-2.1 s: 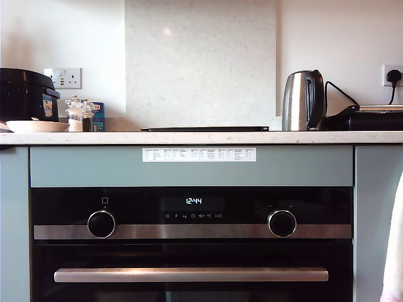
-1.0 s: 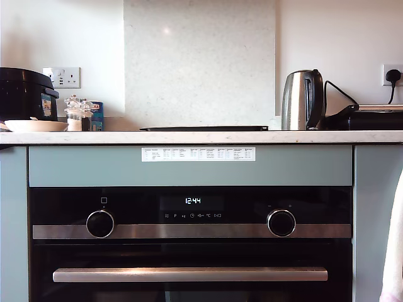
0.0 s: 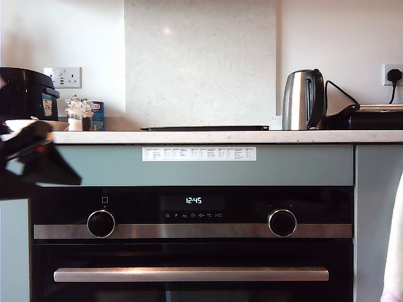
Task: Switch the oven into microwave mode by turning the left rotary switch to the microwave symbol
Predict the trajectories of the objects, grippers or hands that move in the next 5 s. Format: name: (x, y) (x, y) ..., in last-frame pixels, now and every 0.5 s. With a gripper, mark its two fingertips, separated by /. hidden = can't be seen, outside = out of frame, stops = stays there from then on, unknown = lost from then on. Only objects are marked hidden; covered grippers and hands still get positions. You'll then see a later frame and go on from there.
black robot gripper: (81, 182)/(46, 193) (106, 193)/(73, 205) (118, 204)/(86, 215) (124, 209)/(90, 218) (120, 220)/(87, 223) (122, 220)/(87, 227) (122, 224)/(86, 232) (122, 224)/(89, 232) (121, 226)/(91, 230) (118, 232)/(93, 226) (106, 241)/(92, 229)

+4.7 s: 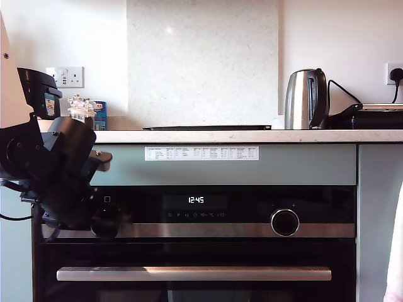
black robot gripper: (109, 238)/(96, 223) (104, 244)/(90, 233) (115, 235)/(94, 236) (125, 228)/(98, 239) (127, 227)/(102, 238) (127, 227)/(102, 238) (135, 212)/(112, 225) (127, 213)/(99, 227) (122, 210)/(93, 224) (120, 210)/(92, 224) (120, 216)/(93, 229)

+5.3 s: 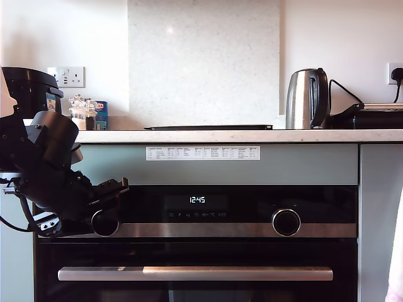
black robot gripper: (120, 220)/(94, 232) (119, 223)/(93, 231) (118, 225)/(93, 230) (115, 230)/(94, 228) (109, 238)/(91, 234) (98, 253)/(85, 242) (102, 259)/(87, 254) (110, 206)/(93, 205) (105, 163)/(84, 167) (88, 196)/(61, 208) (88, 221)/(62, 232)

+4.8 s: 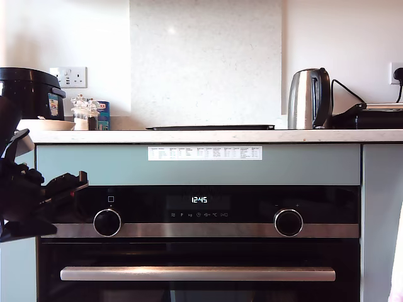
black robot gripper: (86, 220)/(57, 232) (92, 224)/(69, 232) (101, 230)/(82, 233) (112, 225)/(89, 228) (118, 224)/(90, 228) (123, 226)/(93, 232) (128, 225)/(99, 235) (128, 228)/(99, 237) (127, 227)/(98, 236) (130, 220)/(104, 233) (130, 218)/(104, 232)

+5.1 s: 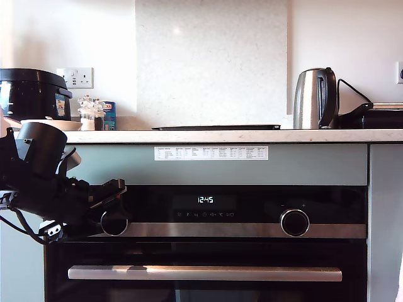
black rotary mode knob with silver rim: (114, 222) (114, 222) (114, 222) (114, 222) (115, 222) (115, 222) (115, 222) (115, 222) (116, 222) (117, 221) (124, 221)
black robot gripper: (130, 218)/(104, 232) (128, 216)/(103, 232) (126, 216)/(101, 233) (130, 218)/(103, 233) (134, 220)/(106, 233) (132, 222)/(105, 233) (131, 224)/(106, 233) (131, 224)/(106, 233) (132, 224)/(107, 232) (132, 226)/(108, 232) (129, 223)/(109, 224)

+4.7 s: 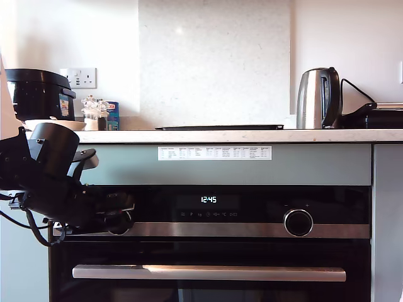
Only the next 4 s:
black rotary mode knob with silver rim: (118, 221) (129, 221) (140, 220) (149, 219) stops
black robot gripper: (128, 228)/(108, 230) (130, 219)/(110, 220) (132, 209)/(112, 209) (133, 194)/(115, 194) (136, 160)/(121, 158) (148, 125)/(137, 123) (116, 98)/(107, 98) (72, 74)/(66, 77) (46, 59)/(42, 64)

